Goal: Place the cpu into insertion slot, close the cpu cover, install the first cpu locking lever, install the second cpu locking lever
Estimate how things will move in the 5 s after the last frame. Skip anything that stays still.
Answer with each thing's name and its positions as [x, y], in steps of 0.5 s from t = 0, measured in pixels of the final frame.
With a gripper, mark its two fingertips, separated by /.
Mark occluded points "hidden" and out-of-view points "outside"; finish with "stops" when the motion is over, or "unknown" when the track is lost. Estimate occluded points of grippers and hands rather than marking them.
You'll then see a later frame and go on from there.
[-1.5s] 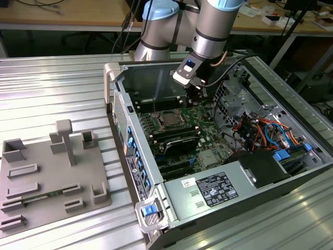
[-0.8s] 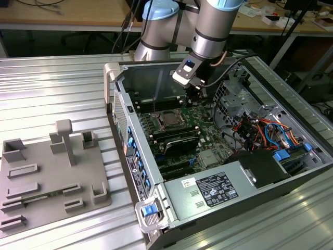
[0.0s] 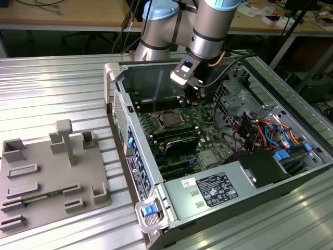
gripper: [188, 104]/[188, 104] [187, 104]/[187, 104] [186, 104]/[186, 104] [185, 105]/[185, 105] [183, 105]/[183, 105] [181, 106]/[181, 105] [179, 106]/[179, 106] [177, 106]/[177, 106] [174, 107]/[174, 107] stops

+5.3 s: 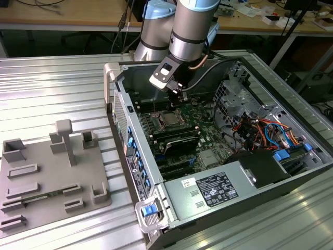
metal CPU socket cover: [166, 105] [166, 105] [167, 107] [168, 110] [168, 112] [169, 113] [169, 115] [170, 116] stops
gripper: [173, 108]/[172, 108] [173, 108]/[172, 108] [171, 110]/[171, 109] [167, 113]/[167, 113] [166, 117]/[166, 116] [166, 117]/[166, 117] [165, 117]/[165, 117] [163, 118]/[163, 118] [163, 118]/[163, 117] [164, 116]/[164, 116] [169, 115]/[168, 115]

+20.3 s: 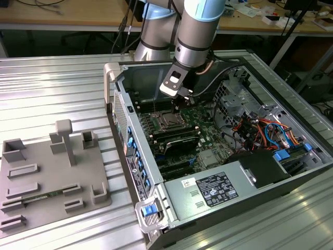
gripper: [177, 110]/[177, 110] [173, 111]/[173, 110] [171, 111]/[171, 111] [170, 112]/[170, 111] [168, 112]/[168, 112] [168, 112]/[168, 111] [163, 113]/[163, 112] stops

